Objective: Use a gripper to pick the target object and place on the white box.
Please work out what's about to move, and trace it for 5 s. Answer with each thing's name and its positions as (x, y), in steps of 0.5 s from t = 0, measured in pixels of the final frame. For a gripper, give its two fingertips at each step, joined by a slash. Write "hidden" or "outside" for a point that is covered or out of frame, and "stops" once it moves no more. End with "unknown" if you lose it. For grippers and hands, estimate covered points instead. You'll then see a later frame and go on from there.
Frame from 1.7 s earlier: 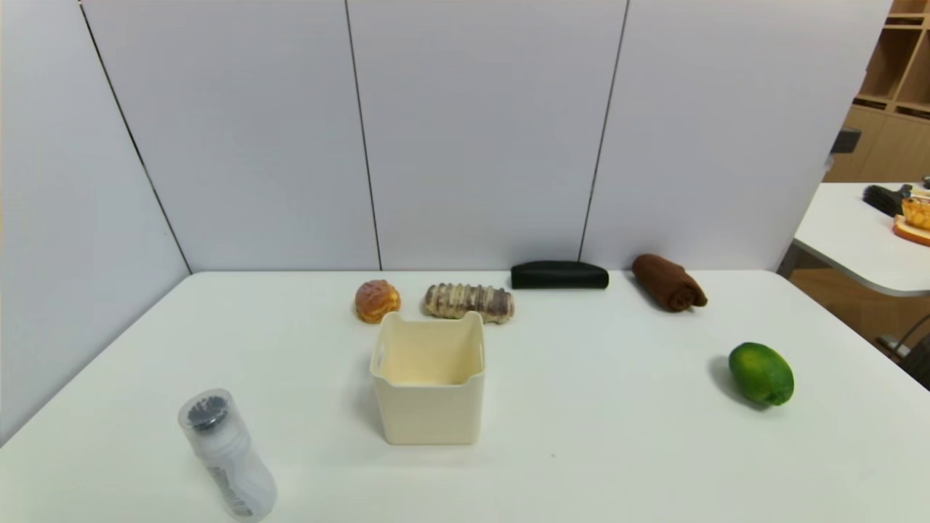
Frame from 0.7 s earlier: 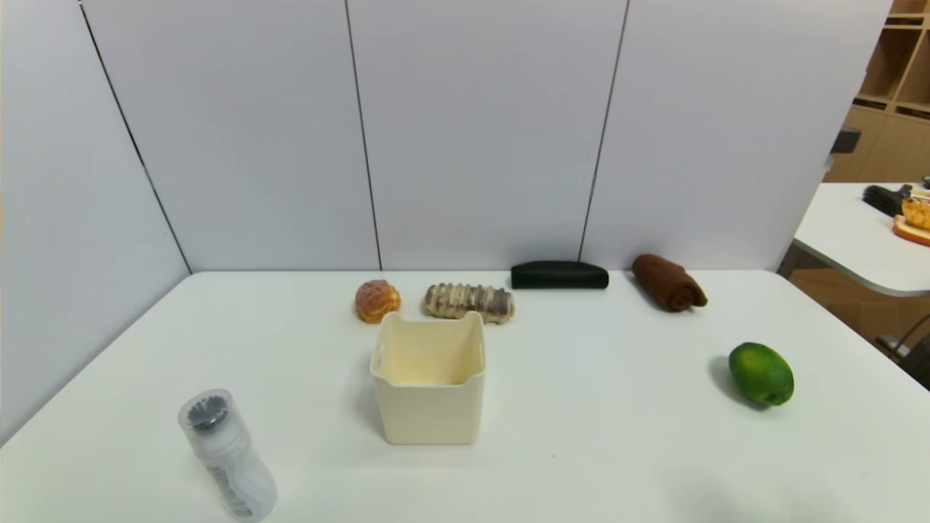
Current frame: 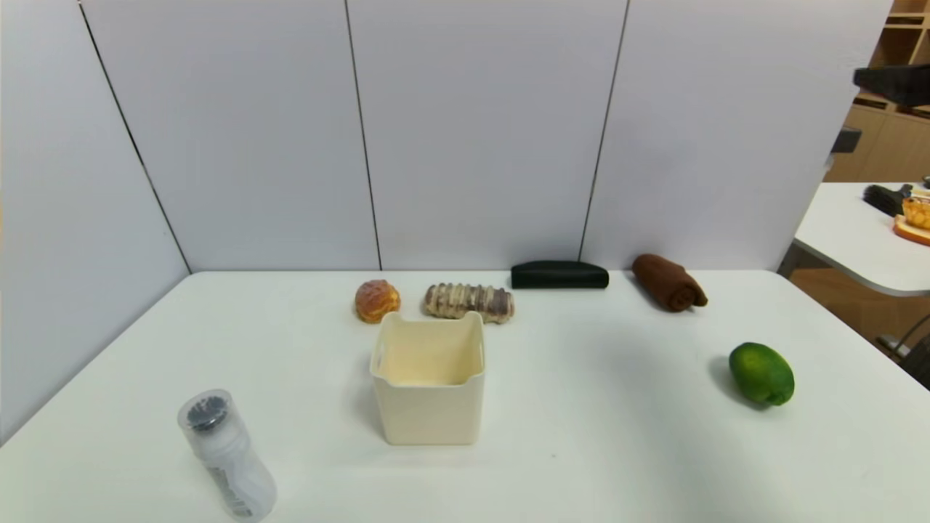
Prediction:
rolled brown towel: (668, 282) (668, 282) (668, 282) (668, 282) (668, 282) (668, 282) (668, 282) (671, 282) (674, 282) (683, 228) (600, 123)
robot's right gripper: (843, 72)/outside (708, 165)/(782, 143) (665, 236)/(724, 227) (658, 244)/(714, 239) (649, 266)/(701, 261) (638, 276)/(688, 270) (636, 279)/(685, 272) (645, 279)/(671, 275) (652, 279)/(672, 276) (663, 225)/(684, 220) (572, 123)/(592, 114)

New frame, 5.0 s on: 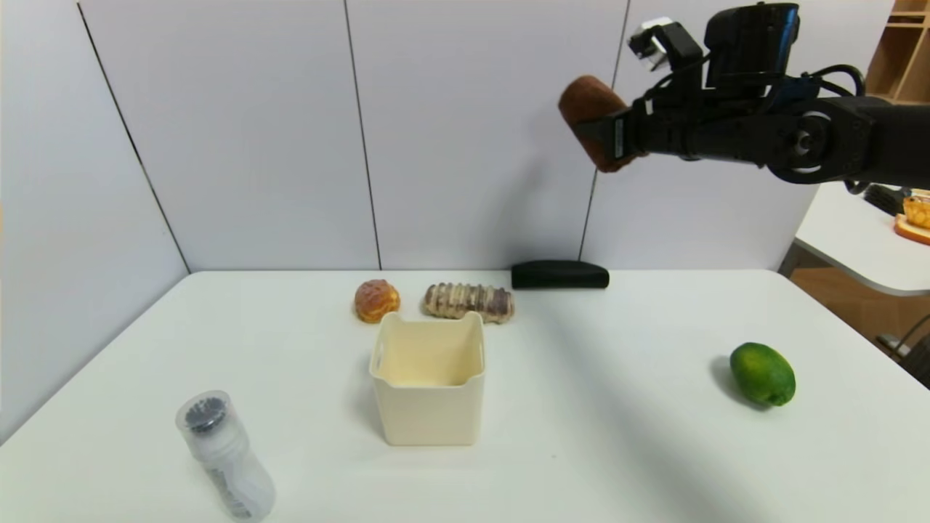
rolled brown towel: (600, 123) (544, 169) (488, 214) (468, 249) (449, 284) (430, 319) (429, 349) (429, 357) stops
robot's right gripper: (572, 123)/(592, 114) (470, 139)/(485, 127) (453, 224)/(462, 204) (407, 266)/(415, 240) (400, 311)/(406, 284) (405, 331)/(410, 304) (404, 342)/(414, 290) (395, 297)/(412, 234) (537, 112)/(585, 74) (705, 113)/(781, 88) (775, 47)/(872, 32)

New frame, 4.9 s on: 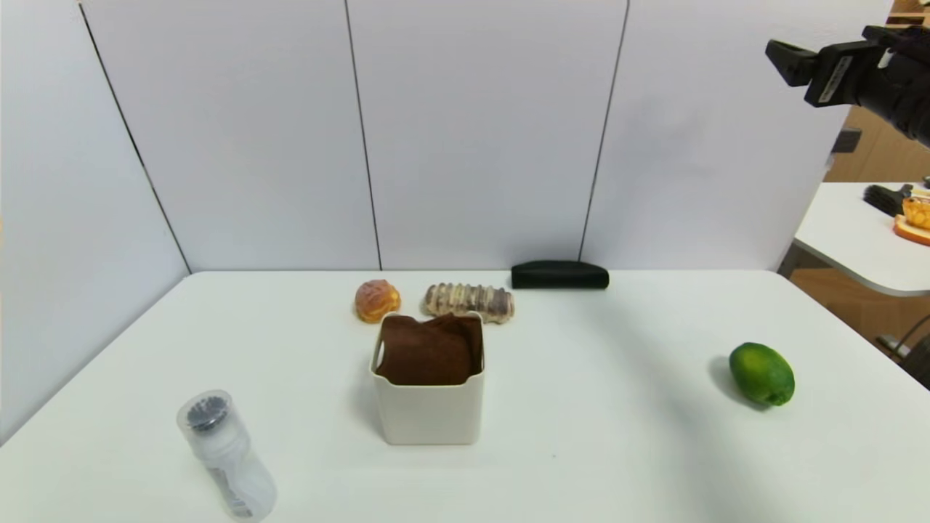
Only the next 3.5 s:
robot's right gripper: (760, 42)/(854, 26) (887, 31)/outside outside outside outside outside stops

